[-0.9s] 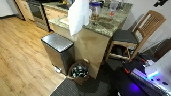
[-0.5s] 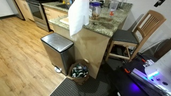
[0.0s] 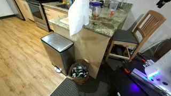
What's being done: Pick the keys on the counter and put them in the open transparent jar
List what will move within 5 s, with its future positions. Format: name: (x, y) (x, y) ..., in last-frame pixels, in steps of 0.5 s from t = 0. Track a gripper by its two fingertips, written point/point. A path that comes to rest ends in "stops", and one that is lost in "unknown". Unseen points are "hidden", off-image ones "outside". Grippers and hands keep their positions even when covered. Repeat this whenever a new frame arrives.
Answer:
gripper: (157, 5)/(159, 8) (159, 7)/(164, 10) outside/(140, 5) (125, 5)/(131, 9) (110, 14)/(111, 18) (107, 14)/(106, 17) (101, 18)/(96, 20) (100, 19)/(95, 21) (99, 20)/(93, 21) (98, 23)/(93, 25) (98, 23)/(93, 25)

